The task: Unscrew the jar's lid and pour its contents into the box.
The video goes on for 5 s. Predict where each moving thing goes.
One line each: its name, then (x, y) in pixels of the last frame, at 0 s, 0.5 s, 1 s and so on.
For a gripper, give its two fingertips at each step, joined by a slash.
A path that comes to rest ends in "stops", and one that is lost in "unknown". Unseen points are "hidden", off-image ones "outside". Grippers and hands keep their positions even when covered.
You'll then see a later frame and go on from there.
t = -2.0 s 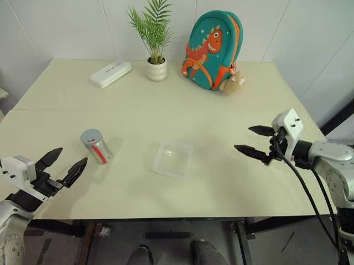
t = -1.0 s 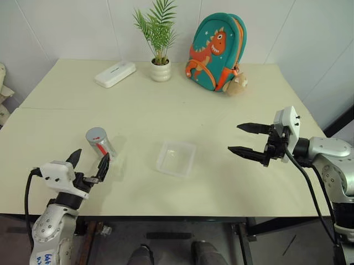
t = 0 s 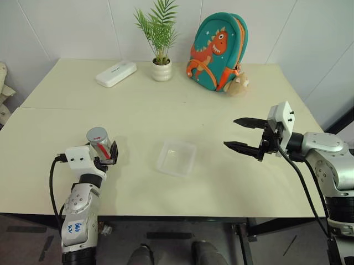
silver jar with red stripe: (103, 147) (104, 137) (104, 128) (126, 129) (157, 138) (166, 138) (168, 135) (168, 135) (169, 135) (169, 140) (170, 143)
gray round jar lid: (97, 135) (97, 125) (97, 115) (121, 114) (157, 121) (166, 122) (168, 119) (168, 119) (169, 119) (170, 124) (170, 126)
left gripper: (90, 142)/(115, 141) (91, 132)/(115, 131) (92, 121)/(115, 121) (121, 118)/(136, 124) (161, 124)/(167, 137) (169, 124)/(176, 139) (171, 121)/(177, 137) (171, 121)/(178, 137) (171, 121)/(178, 137) (173, 126)/(179, 142) (173, 129)/(179, 146)
right gripper: (223, 142)/(233, 121) (216, 136)/(227, 114) (208, 129)/(221, 108) (187, 116)/(205, 96) (163, 111)/(185, 92) (155, 121)/(177, 102) (153, 123)/(174, 107) (154, 123)/(172, 108) (155, 122)/(169, 109) (157, 130)/(168, 113) (156, 135)/(165, 115)

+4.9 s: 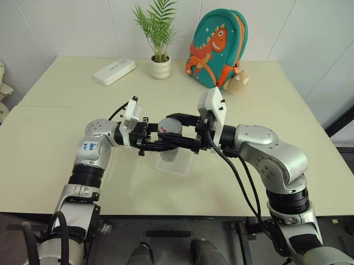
right gripper: (158, 134)/(166, 116) (151, 136)/(160, 112) (144, 138)/(154, 109) (152, 134)/(162, 106) (161, 132)/(171, 104) (162, 132)/(172, 104) (154, 134)/(164, 106) (147, 135)/(155, 108) (146, 137)/(155, 109) (155, 136)/(163, 110) (165, 133)/(174, 108)

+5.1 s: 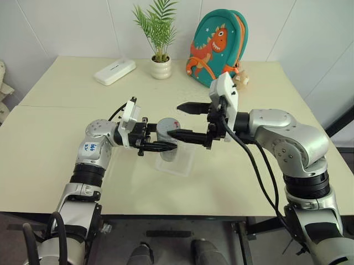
right gripper: (167, 132)/(176, 108) (159, 130)/(169, 105) (150, 136)/(160, 110) (153, 135)/(163, 109) (165, 139)/(175, 113) (164, 135)/(174, 108) (150, 133)/(159, 107) (155, 132)/(165, 106) (163, 134)/(173, 108) (169, 134)/(180, 108) (162, 127)/(175, 99)

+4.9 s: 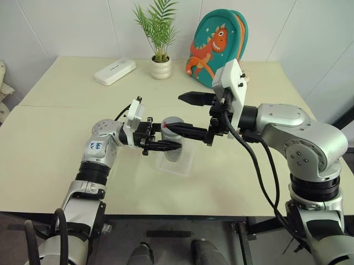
silver jar with red stripe: (173, 142) (174, 143) (173, 143) (173, 142) (172, 141) (172, 142) (173, 142) (172, 141) (171, 146) (169, 138) (167, 125)
gray round jar lid: (173, 126) (174, 126) (173, 126) (173, 125) (172, 125) (172, 125) (173, 125) (172, 123) (184, 96) (200, 105) (218, 132)
left gripper: (176, 128)/(182, 146) (177, 128)/(183, 146) (176, 128)/(182, 146) (176, 127)/(182, 145) (176, 126)/(181, 145) (176, 127)/(181, 145) (176, 127)/(181, 144) (175, 125)/(181, 143) (175, 134)/(180, 150) (174, 128)/(177, 145) (174, 115)/(173, 133)
right gripper: (165, 125)/(178, 98) (150, 132)/(160, 105) (159, 133)/(171, 108) (161, 135)/(172, 109) (162, 136)/(172, 110) (163, 134)/(171, 113) (164, 133)/(170, 114) (162, 130)/(169, 112) (174, 104)/(182, 83) (191, 113)/(200, 91) (209, 138)/(219, 115)

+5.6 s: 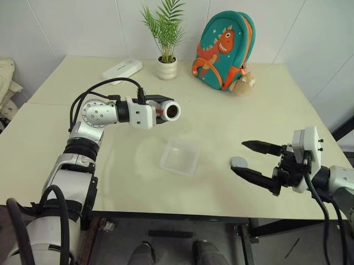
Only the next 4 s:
silver jar with red stripe: (164, 110) (178, 117) (186, 120) (193, 113) (177, 93) (151, 107) (142, 121) stops
left gripper: (174, 100)/(169, 120) (189, 118)/(183, 129) (196, 129)/(189, 131) (203, 124)/(195, 126) (188, 89)/(183, 106) (146, 101)/(158, 106) (133, 115)/(150, 116) (129, 116)/(152, 122) (117, 129)/(136, 139)
right gripper: (231, 167)/(241, 143) (235, 168)/(245, 142) (234, 166)/(244, 139) (230, 160)/(240, 134) (230, 157)/(240, 132) (230, 153)/(240, 128) (228, 152)/(238, 128) (228, 151)/(237, 126) (232, 151)/(239, 126)

